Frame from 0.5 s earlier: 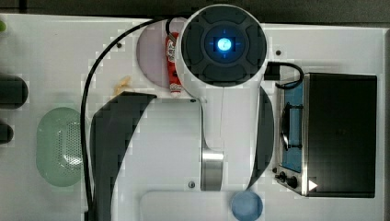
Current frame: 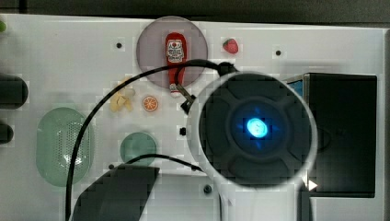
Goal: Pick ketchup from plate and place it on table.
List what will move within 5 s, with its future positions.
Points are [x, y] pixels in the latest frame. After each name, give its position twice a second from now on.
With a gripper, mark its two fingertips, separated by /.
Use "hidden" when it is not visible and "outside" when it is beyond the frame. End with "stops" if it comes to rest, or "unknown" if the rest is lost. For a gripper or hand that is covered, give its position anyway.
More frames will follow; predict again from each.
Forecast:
red ketchup bottle: [176, 62] hidden hidden hidden hidden hidden [174, 56] [175, 53] hidden hidden hidden
gripper: [231, 149]/[198, 115] [208, 120]/[177, 93] [199, 101]/[171, 87] [200, 85]/[173, 79] [194, 74]/[169, 72] [188, 67]/[164, 66] [184, 63]/[166, 63] [185, 60]/[168, 59] [193, 59]/[172, 54] [225, 67]/[199, 58] [242, 113]/[220, 102]

